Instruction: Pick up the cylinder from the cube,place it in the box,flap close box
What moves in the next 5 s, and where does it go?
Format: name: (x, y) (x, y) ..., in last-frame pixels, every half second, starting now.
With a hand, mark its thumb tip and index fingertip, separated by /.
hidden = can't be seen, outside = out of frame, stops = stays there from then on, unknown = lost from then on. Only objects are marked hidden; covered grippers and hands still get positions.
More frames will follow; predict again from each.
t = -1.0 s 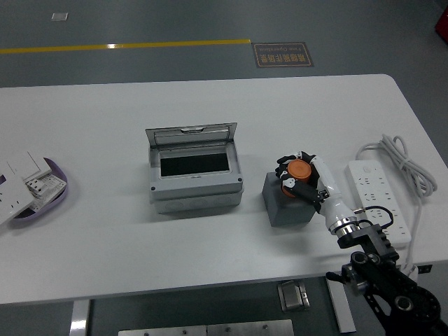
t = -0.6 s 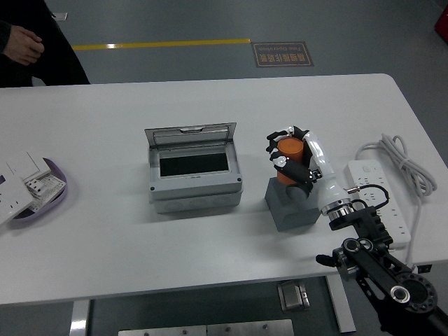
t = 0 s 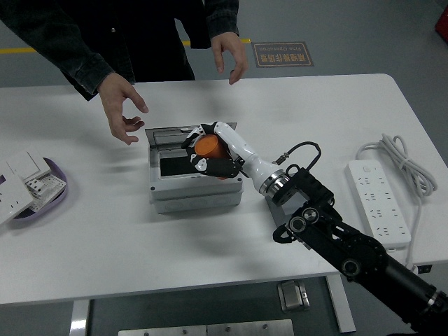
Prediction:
white and black robot hand: (193, 158)/(183, 146) (186, 168)/(177, 156) (195, 169)/(188, 160) (195, 170)/(186, 157) (196, 172)/(183, 152) (177, 176)/(168, 146) (182, 127)/(178, 94) (203, 128)/(200, 98) (209, 144)/(204, 115) (221, 155)/(210, 127) (247, 126)/(239, 109)
human hand on the left: (146, 111)/(137, 140) (159, 114)/(147, 152) (169, 112)/(153, 150) (172, 111)/(154, 150) (173, 111)/(154, 150) (173, 111)/(154, 150) (174, 112)/(154, 150) (175, 112)/(154, 150) (175, 114)/(153, 151) (153, 109)/(135, 140) (38, 41)/(40, 68)
human hand on the right: (221, 71)/(231, 83) (223, 121)/(236, 143) (225, 122)/(242, 143) (225, 122)/(242, 144) (224, 122)/(242, 145) (224, 121)/(242, 146) (226, 119)/(242, 146) (225, 117)/(242, 146) (225, 117)/(242, 145) (209, 113)/(226, 140) (132, 83)/(143, 95)

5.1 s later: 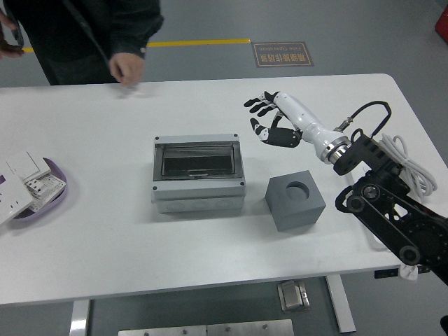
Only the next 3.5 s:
white and black robot hand: (252, 120)/(245, 105) (343, 102)/(341, 72) (402, 89)/(405, 56) (410, 85)/(413, 50) (407, 85)/(411, 49) (400, 87)/(402, 53) (391, 88)/(391, 56) (383, 85)/(381, 53)

